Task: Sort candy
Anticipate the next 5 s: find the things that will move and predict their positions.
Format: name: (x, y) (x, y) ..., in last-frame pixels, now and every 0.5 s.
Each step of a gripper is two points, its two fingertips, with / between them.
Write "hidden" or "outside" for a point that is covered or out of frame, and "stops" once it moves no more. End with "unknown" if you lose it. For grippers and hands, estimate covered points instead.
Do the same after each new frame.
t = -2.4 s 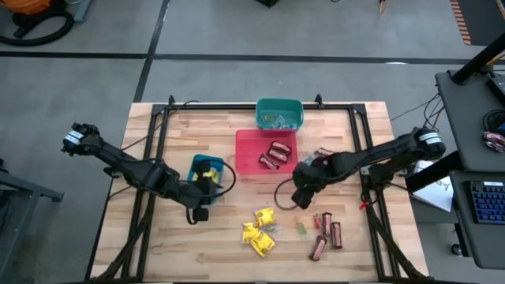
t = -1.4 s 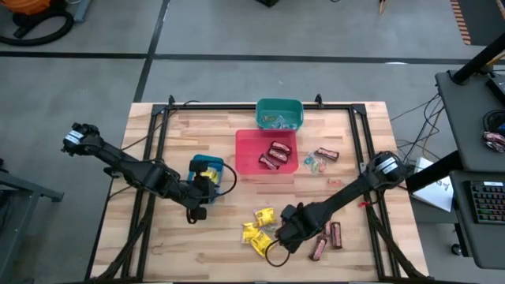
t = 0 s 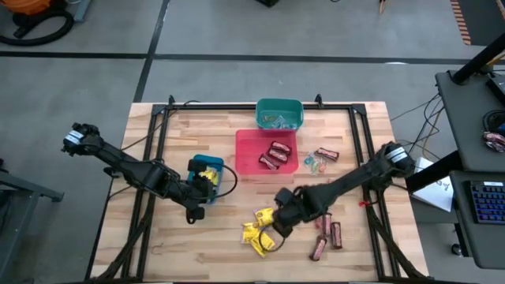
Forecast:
robot's left gripper: (216, 187)/(216, 192) (217, 187)/(217, 192) (217, 186)/(217, 191) (217, 184)/(218, 189) (218, 184)/(219, 189) (229, 189)/(230, 194) (230, 189)/(231, 194) (231, 186)/(231, 191) stops
robot's right gripper: (287, 212)/(287, 212) (270, 155)/(270, 155) (268, 108)/(268, 108) (276, 107)/(276, 106) (277, 108)/(280, 105) (294, 126)/(297, 122) (311, 164)/(314, 160) (323, 196)/(327, 191) (327, 219)/(335, 212) (331, 240)/(340, 234) (332, 240)/(341, 234)

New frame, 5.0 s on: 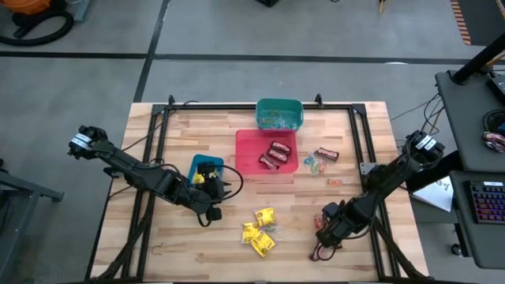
brown chocolate bar: (336, 235) (339, 235) (342, 234) hidden hidden hidden hidden hidden (255, 145) stops
robot's left gripper: (231, 185)/(232, 189) (231, 185)/(232, 189) (231, 185)/(232, 189) (231, 184)/(232, 189) (227, 182)/(227, 187) (219, 179)/(220, 184) (218, 178)/(219, 183) (221, 180)/(222, 185) (227, 191)/(227, 195) (239, 208)/(239, 214) (246, 216)/(245, 231)
robot's right gripper: (332, 240)/(341, 234) (335, 238)/(339, 235) (341, 234)/(343, 234) (323, 199)/(324, 198) (285, 158)/(286, 156) (259, 138)/(259, 137) (258, 139)/(259, 135) (265, 140)/(266, 134) (277, 162)/(278, 155) (290, 192)/(290, 185) (292, 204)/(291, 197)

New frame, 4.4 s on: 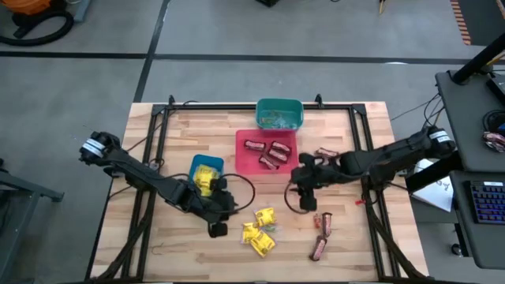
yellow candy packet: (250, 233) (250, 233) (250, 233) (251, 233) (251, 233) (249, 233) (248, 233) (248, 231) (246, 227) (227, 200) (206, 177)
robot's left gripper: (238, 206)/(238, 212) (245, 216)/(244, 230) (246, 219)/(245, 231) (246, 225)/(246, 228) (247, 226)/(247, 226) (242, 221)/(242, 221) (250, 222)/(249, 231) (249, 222)/(248, 232) (247, 227)/(247, 227) (232, 203)/(232, 203) (199, 173)/(199, 173)
robot's right gripper: (289, 189)/(289, 183) (292, 203)/(291, 196) (292, 203)/(292, 196) (292, 202)/(291, 195) (292, 202)/(291, 195) (292, 203)/(292, 197) (292, 203)/(291, 197) (292, 204)/(291, 198) (291, 204)/(291, 198) (290, 203)/(290, 197) (287, 198)/(287, 192)

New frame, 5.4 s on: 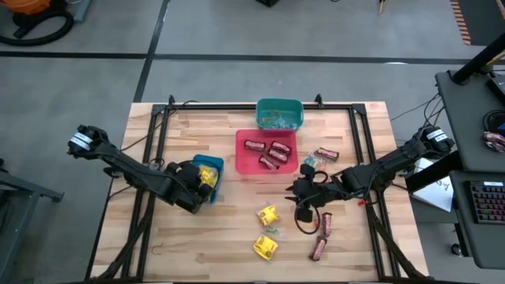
robot's left gripper: (199, 174)/(201, 175) (204, 173)/(209, 179) (231, 190)/(232, 196) (232, 181)/(233, 186) (231, 177)/(232, 182) (231, 175)/(232, 181) (231, 175)/(233, 181) (232, 179)/(233, 185) (231, 188)/(232, 194) stops
robot's right gripper: (285, 197)/(286, 191) (283, 190)/(284, 185) (308, 189)/(312, 185) (327, 179)/(333, 175) (326, 182)/(332, 178) (326, 184)/(330, 182) (321, 180)/(321, 180) (298, 152)/(298, 152) (289, 112)/(290, 112) (286, 107)/(286, 107) (286, 112)/(291, 108)

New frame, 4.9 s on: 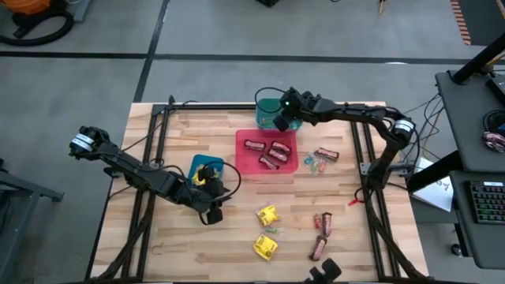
brown chocolate bar: (327, 224) (327, 224) (327, 224) (327, 224) (328, 224) (330, 224) (331, 224) (333, 212) hidden hidden (264, 166)
robot's right gripper: (285, 111)/(289, 108) (294, 138)/(298, 134) (304, 173)/(308, 167) (324, 212)/(330, 207) (323, 225)/(330, 221) (323, 225)/(330, 222) (330, 224)/(333, 222) (322, 194)/(324, 193) (291, 161)/(292, 159) (278, 156)/(279, 153) (277, 157)/(279, 150)

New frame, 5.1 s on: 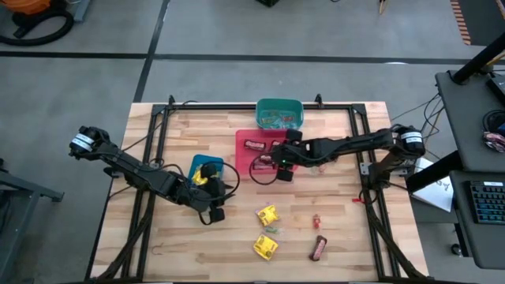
yellow candy packet: (267, 215) (267, 215) (267, 215) (268, 214) (268, 214) (268, 213) (263, 210) (237, 193) (211, 176) stops
robot's left gripper: (234, 188)/(235, 194) (236, 191)/(237, 197) (247, 202)/(247, 209) (258, 210)/(254, 223) (266, 212)/(262, 224) (265, 210)/(263, 218) (263, 213)/(262, 213) (244, 203)/(244, 204) (205, 179)/(205, 179) (202, 171)/(202, 173) (201, 173)/(202, 178)
robot's right gripper: (277, 157)/(279, 149) (277, 162)/(279, 154) (284, 199)/(284, 190) (291, 211)/(291, 202) stops

